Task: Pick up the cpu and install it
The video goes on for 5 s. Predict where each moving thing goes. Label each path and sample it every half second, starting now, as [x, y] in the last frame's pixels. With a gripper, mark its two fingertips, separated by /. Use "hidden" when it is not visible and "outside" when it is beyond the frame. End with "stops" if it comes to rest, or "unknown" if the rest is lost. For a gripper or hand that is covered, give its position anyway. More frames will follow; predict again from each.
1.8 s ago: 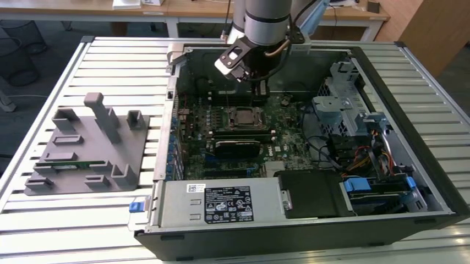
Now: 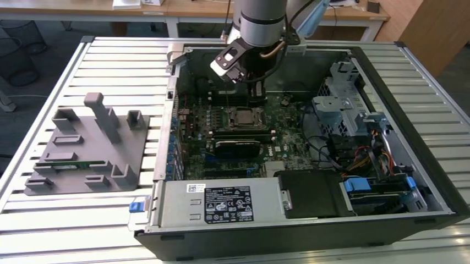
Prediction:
metal CPU socket retention plate: [242, 98] [243, 100] [243, 101] [243, 103] [243, 105] [243, 107] [244, 110] [244, 113] stops
gripper: [252, 110]/[252, 110] [249, 110]/[249, 110] [248, 112]/[248, 111] [246, 112]/[246, 112] [243, 114]/[243, 114] [240, 115]/[240, 115] [238, 117]/[238, 116] [237, 118]/[237, 118] stops

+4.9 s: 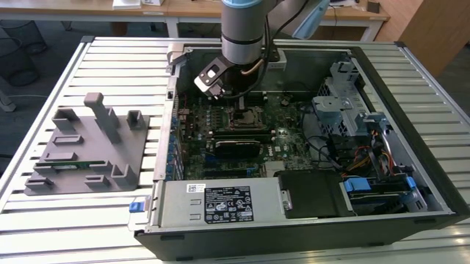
gripper: [238, 120]/[238, 120] [240, 120]/[240, 120] [240, 120]/[240, 120] [240, 118]/[240, 118] [241, 116]/[241, 116] [243, 116]/[243, 116] [246, 116]/[246, 116] stops

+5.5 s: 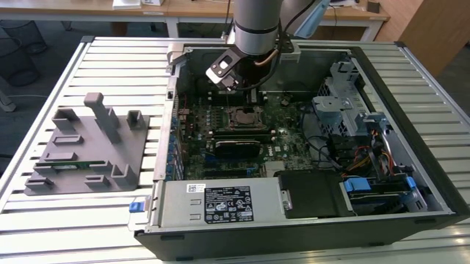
gripper: [247, 115]/[247, 115] [247, 115]/[247, 115] [248, 114]/[248, 114] [248, 111]/[248, 111] [249, 106]/[249, 106] [249, 101]/[249, 100] stops

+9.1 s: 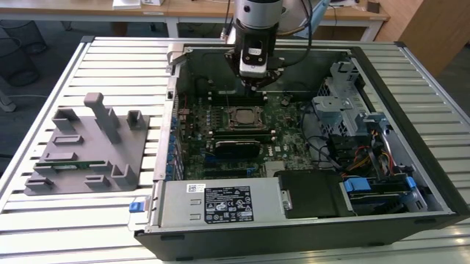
gripper: [249, 100]/[249, 99] [249, 100]/[248, 99] [248, 99]/[248, 99] [248, 99]/[248, 99] [248, 99]/[248, 99] [248, 99]/[248, 99] [248, 99]/[247, 99] [247, 100]/[247, 100] [242, 100]/[242, 100] stops

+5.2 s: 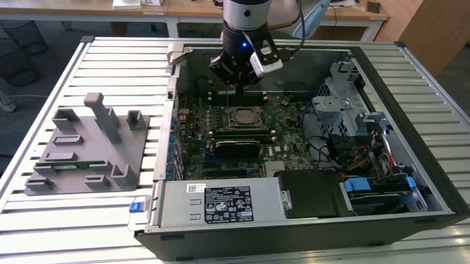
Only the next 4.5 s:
gripper: [238, 100]/[238, 100] [237, 100]/[236, 100] [234, 100]/[234, 100] [230, 100]/[229, 100] [226, 100]/[226, 100] [223, 100]/[223, 100] stops

